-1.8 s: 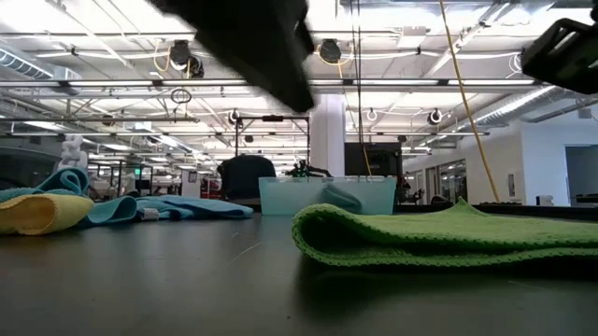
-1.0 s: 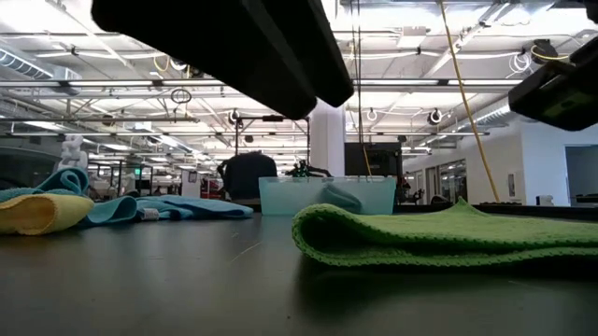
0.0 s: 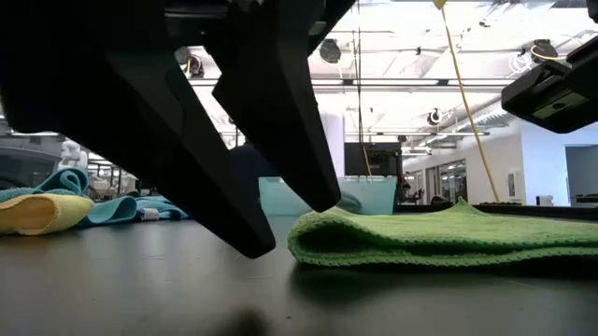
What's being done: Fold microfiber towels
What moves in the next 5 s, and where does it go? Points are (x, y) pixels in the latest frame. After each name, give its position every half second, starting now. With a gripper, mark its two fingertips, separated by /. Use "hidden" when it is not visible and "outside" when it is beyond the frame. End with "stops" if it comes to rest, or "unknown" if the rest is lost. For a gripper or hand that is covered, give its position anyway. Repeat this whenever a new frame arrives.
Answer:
green microfiber towel: (458, 237) (460, 238) (462, 238) (461, 239) (460, 240) (452, 223) (450, 208) (449, 195) (439, 189) (421, 194) (418, 198)
robot's left gripper: (329, 203)/(271, 241) (343, 200)/(301, 233) (341, 202)/(301, 233) (346, 230)/(309, 262) (326, 248)/(320, 254) (348, 198)/(348, 198) (373, 113)/(373, 113) (345, 123)/(345, 123) (340, 145)/(341, 144) (331, 157)/(331, 157) (325, 159)/(329, 158)
robot's right gripper: outside outside outside outside outside outside outside (538, 138)/(538, 138) (465, 147)/(465, 147) (454, 161)/(454, 161) (452, 162)/(451, 162)

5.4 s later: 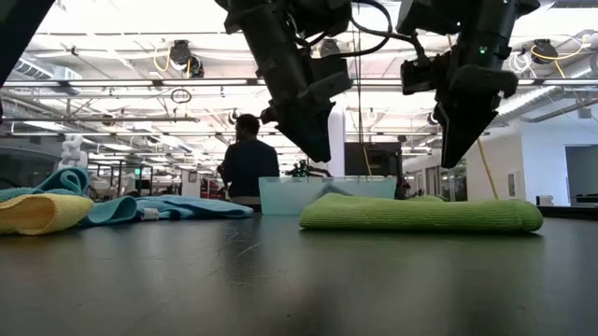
robot's left gripper: (320, 160)/(328, 159) (315, 173)/(325, 168) (317, 201)/(329, 194) (296, 210)/(308, 205) (325, 162)/(332, 158) (348, 189)/(348, 189) (338, 206)/(338, 206) (338, 206)/(339, 206) (341, 191)/(343, 191) (331, 187)/(339, 184) (321, 193)/(332, 188)
robot's right gripper: (453, 169)/(450, 169) (468, 168)/(468, 170) (459, 200)/(460, 202) (478, 223)/(479, 224) (426, 153)/(426, 153) (431, 159)/(431, 159) (445, 173)/(445, 173) (468, 213)/(468, 213) (446, 172)/(446, 172) (452, 176)/(454, 182) (467, 196)/(474, 203)

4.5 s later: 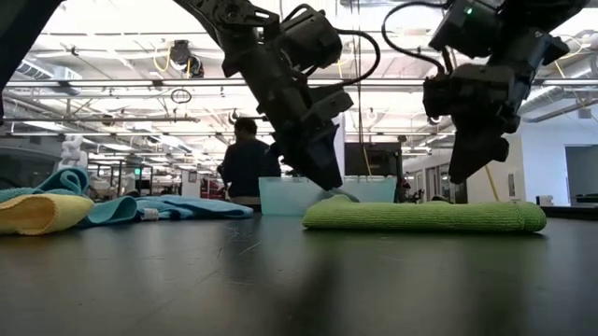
robot's left gripper: (331, 187)/(339, 184) (321, 193)/(332, 188) (307, 206)/(317, 202) (320, 202)/(334, 192) (315, 202)/(328, 189) (316, 205)/(331, 192) (322, 201)/(345, 172) (315, 211)/(341, 191) (319, 222)/(347, 202) (313, 225)/(343, 208) (315, 225)/(345, 207)
robot's right gripper: (452, 176)/(454, 182) (467, 196)/(474, 203) (468, 214)/(475, 221) (471, 221)/(476, 226) (473, 222)/(477, 227) (474, 223)/(477, 227) (475, 223)/(478, 227) (475, 223)/(478, 227) (473, 219)/(476, 224) (468, 216)/(472, 222) (460, 204)/(465, 218)

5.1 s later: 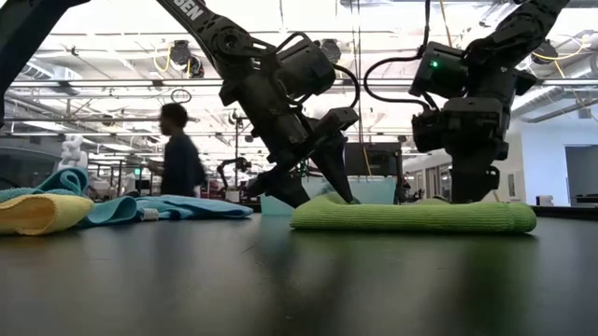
green microfiber towel: (413, 216) (412, 216) (405, 216) (399, 214) (382, 202) (352, 170) (342, 147) (336, 117) (333, 127) (332, 148) (330, 169)
robot's left gripper: (315, 225)/(345, 207) (312, 226)/(337, 213) (322, 221)/(323, 221) (328, 219)/(328, 219) (330, 183)/(331, 183) (323, 138)/(323, 137) (312, 118)/(312, 118) (308, 79)/(308, 79) (312, 115)/(312, 115) (299, 149)/(299, 149) (292, 156)/(296, 155)
robot's right gripper: (454, 201)/(459, 216) (460, 210)/(465, 224) (455, 214)/(459, 221) (441, 213)/(441, 213) (424, 185)/(424, 185) (388, 129)/(388, 129) (373, 111)/(373, 111) (370, 88)/(370, 88) (373, 101)/(373, 101) (379, 147)/(379, 147) (372, 144)/(373, 145)

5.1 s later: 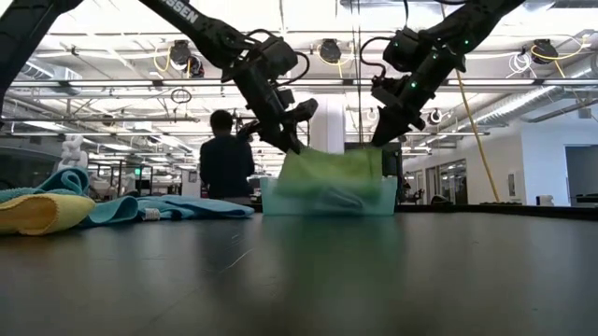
green microfiber towel: (330, 174) (329, 192) stops
robot's left gripper: (294, 154)/(300, 152) (275, 156)/(290, 155) (286, 166)/(295, 163) (289, 168)/(290, 168) (259, 122)/(259, 122) (158, 103)/(158, 103) (24, 112)/(25, 112) outside outside outside outside
robot's right gripper: (372, 144)/(375, 145) (369, 140)/(375, 142) (361, 164)/(361, 164) (365, 190)/(365, 190) (354, 83)/(354, 83) (356, 60)/(356, 60) (354, 61)/(354, 61) stops

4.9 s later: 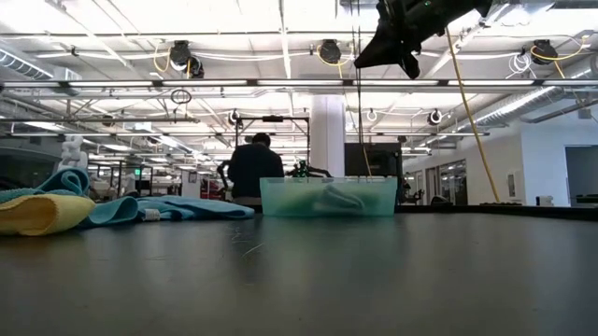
teal microfiber towel: (62, 199) (62, 199) (60, 199) (67, 172) (75, 145) (163, 131) (178, 128) (187, 125) (207, 119) (234, 113) (239, 111)
robot's left gripper: outside outside outside outside (71, 15)/(72, 15) outside outside outside outside outside outside
robot's right gripper: (354, 65)/(354, 65) (354, 65)/(354, 65) (353, 62)/(353, 62) (343, 69)/(343, 69) (331, 100)/(331, 100) (329, 95)/(329, 95) (349, 86)/(349, 86) (285, 94)/(283, 118) (250, 111)/(250, 133) (302, 105)/(303, 116) (293, 98)/(295, 106)

